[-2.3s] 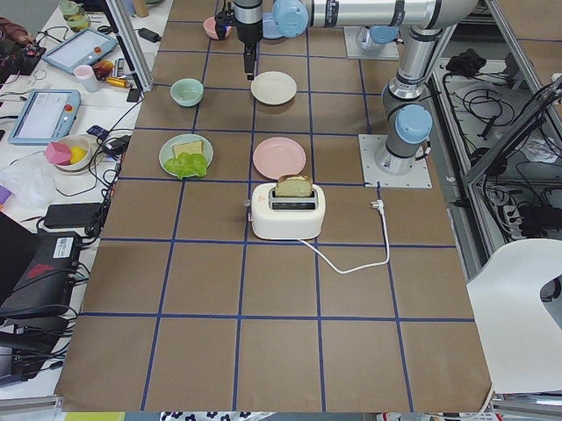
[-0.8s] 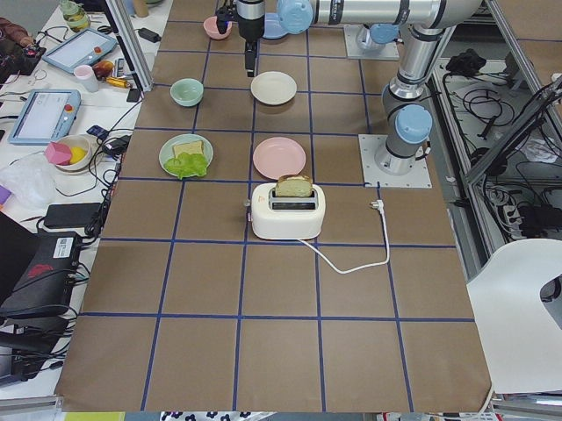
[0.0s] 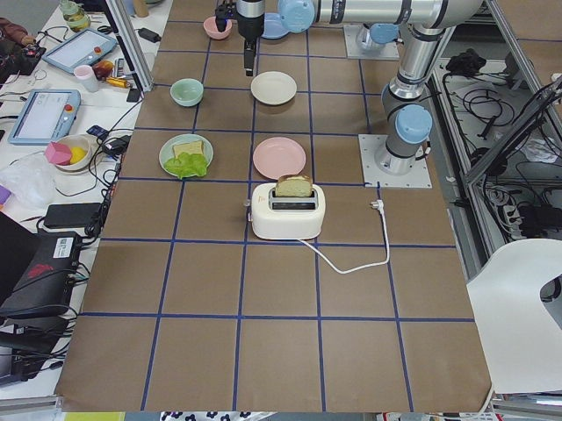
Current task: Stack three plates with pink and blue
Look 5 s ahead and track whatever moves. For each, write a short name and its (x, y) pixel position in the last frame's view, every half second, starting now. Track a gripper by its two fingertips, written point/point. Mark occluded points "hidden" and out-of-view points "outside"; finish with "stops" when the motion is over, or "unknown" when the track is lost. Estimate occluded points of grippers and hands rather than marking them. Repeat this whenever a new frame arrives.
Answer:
robot's left gripper: (250, 76)/(252, 58) (249, 76)/(251, 58) (247, 75)/(250, 57) (247, 72)/(250, 54) (248, 75)/(252, 57) (248, 77)/(251, 59) (258, 93)/(259, 75) (263, 105)/(264, 90) (270, 117)/(270, 103) (278, 126)/(278, 113) (282, 133)/(282, 122)

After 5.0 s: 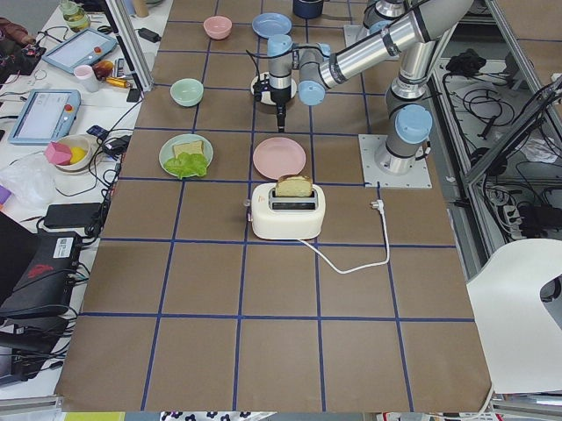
pink plate: (279, 158) (279, 158) (279, 158) (279, 158) (278, 159) (278, 161) (270, 146) (263, 123) (262, 100) (269, 94) (275, 87)
robot's left gripper: (282, 133)/(282, 121) (283, 137)/(283, 127) (283, 139)/(282, 130) (280, 142)/(280, 133) (279, 144)/(278, 138) (278, 144)/(278, 144) (274, 135)/(274, 135) (266, 106)/(266, 106) (272, 85)/(272, 85) (281, 73)/(281, 72) (285, 71)/(286, 71)

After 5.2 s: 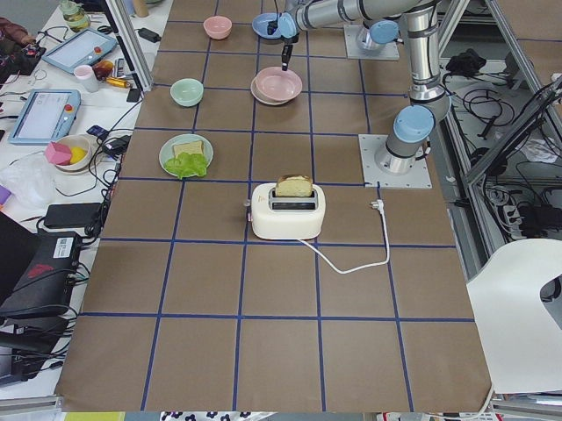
robot's left gripper: (285, 71)/(285, 71) (283, 70)/(283, 70) (282, 70)/(283, 70) (281, 72)/(281, 72) (279, 73)/(279, 73) (273, 67)/(275, 64) (265, 59)/(269, 54) (253, 54)/(260, 46) (245, 51)/(252, 41) (239, 52)/(247, 40) (237, 56)/(244, 42)
robot's right gripper: outside outside outside outside outside outside outside (269, 11)/(267, 4) (271, 15)/(271, 12) (273, 17)/(272, 16) (270, 13)/(270, 12)

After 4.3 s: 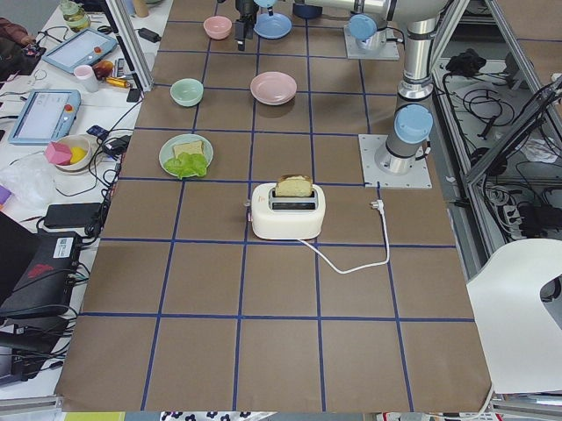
blue plate: (271, 25) (270, 23) (267, 22) (263, 27) (266, 46) (270, 66) (273, 82) stops
robot's left gripper: (241, 51)/(249, 40) (237, 54)/(244, 41) (237, 57)/(244, 41) (241, 57)/(248, 41) (243, 58)/(250, 41) (243, 59)/(250, 42) (242, 61)/(249, 45) (244, 64)/(250, 48) (245, 65)/(251, 49) (246, 65)/(252, 49) (249, 67)/(256, 50)
robot's right gripper: (272, 16)/(272, 15) (272, 16)/(272, 15) (264, 9)/(264, 9) (259, 16)/(259, 16) (259, 38)/(259, 38) (266, 62)/(266, 62) (272, 70)/(272, 69) (266, 66)/(263, 60) (242, 29)/(239, 18) outside outside

